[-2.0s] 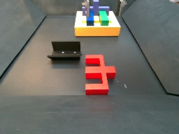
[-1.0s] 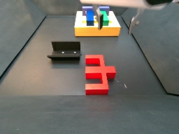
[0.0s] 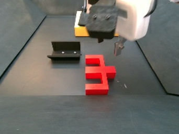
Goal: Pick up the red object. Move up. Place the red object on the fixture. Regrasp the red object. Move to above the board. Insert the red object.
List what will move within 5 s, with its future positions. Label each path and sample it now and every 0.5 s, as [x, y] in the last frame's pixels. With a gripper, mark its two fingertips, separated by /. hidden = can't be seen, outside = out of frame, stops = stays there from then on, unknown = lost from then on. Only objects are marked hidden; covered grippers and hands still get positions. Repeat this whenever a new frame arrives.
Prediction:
red three-pronged block: [99, 74] [99, 74] [99, 74] [99, 74] [99, 74] [99, 74] [99, 73] [99, 72] [99, 72] [100, 71] [102, 62]
gripper: [100, 42]/[116, 53] [103, 46]/[113, 61] [107, 55]/[113, 72] [110, 61]/[112, 78] [109, 63]/[110, 80] [107, 63]/[110, 80] [108, 66]/[109, 77] [108, 66]/[109, 74] [109, 67]/[110, 74] [109, 66]/[110, 74] [112, 57]/[113, 64]

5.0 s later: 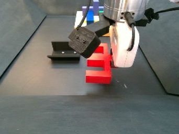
red three-pronged block: [102, 62] [96, 58] [87, 53] [80, 47] [75, 42] [70, 36] [66, 33] [63, 31] [63, 33] [63, 36] [62, 40]
gripper: [112, 57]/[113, 64] [105, 52]/[107, 60] [96, 45]/[99, 51] [87, 36]/[91, 42] [79, 31]/[85, 37] [73, 26]/[80, 30] [67, 22]/[75, 26] [61, 20]/[70, 22] [59, 20]/[69, 22] [58, 25]/[67, 26] [57, 29]/[66, 30]

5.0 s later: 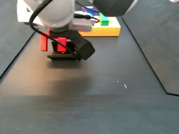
red three-pronged block: [62, 40] [62, 43] [63, 46] stops
gripper: [57, 29]/[66, 30] [57, 32]/[66, 33] [50, 30]/[71, 32] [50, 26]/[71, 29] [48, 28]/[70, 30] [47, 28]/[70, 28] [46, 23]/[69, 22] [48, 26]/[70, 24] [51, 32]/[72, 31] [54, 38]/[74, 37] [54, 38]/[74, 37]

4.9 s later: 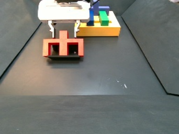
red three-pronged block: [63, 46] [64, 46] [63, 44] [62, 42] [60, 40] hidden hidden hidden hidden hidden [97, 4]
gripper: [54, 38]/[74, 37] [60, 38]/[69, 38] [58, 37]/[68, 37] [57, 37]/[66, 37] [54, 23]/[64, 23] outside outside outside outside outside outside

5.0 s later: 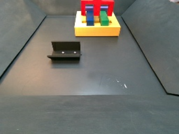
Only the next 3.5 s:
red three-pronged block: [97, 4] [97, 6] [98, 6] [97, 10] [97, 12] [97, 13] [97, 13] [98, 15]
gripper: outside outside/[100, 0] outside [93, 1]/[101, 2] [93, 5]/[100, 5] [93, 6]/[100, 6] [93, 7]/[100, 7] [94, 8]/[102, 8]

